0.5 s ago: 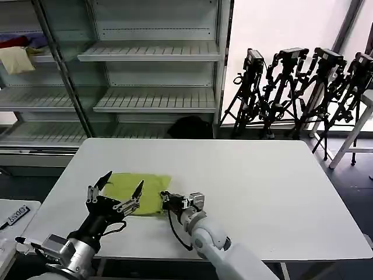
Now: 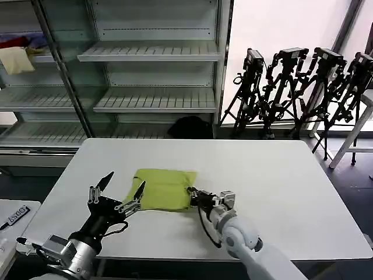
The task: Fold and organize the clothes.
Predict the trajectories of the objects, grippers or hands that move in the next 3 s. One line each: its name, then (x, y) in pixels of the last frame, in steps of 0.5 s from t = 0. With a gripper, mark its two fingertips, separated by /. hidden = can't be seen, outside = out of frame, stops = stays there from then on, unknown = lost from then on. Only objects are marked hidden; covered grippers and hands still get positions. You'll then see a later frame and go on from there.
folded green shirt: (163, 190) (172, 187) (182, 185) (191, 183) stops
robot's left gripper: (114, 173)/(141, 180) (115, 174)/(142, 181) (116, 174)/(143, 181) (116, 175)/(143, 182) (108, 180)/(134, 185) (104, 183)/(129, 187) (102, 184)/(127, 188)
robot's right gripper: (183, 185)/(183, 185) (211, 179)/(211, 179) (211, 177)/(227, 173) (233, 171)/(251, 166) (280, 172)/(305, 171) (300, 197)/(329, 199) (297, 207)/(326, 208)

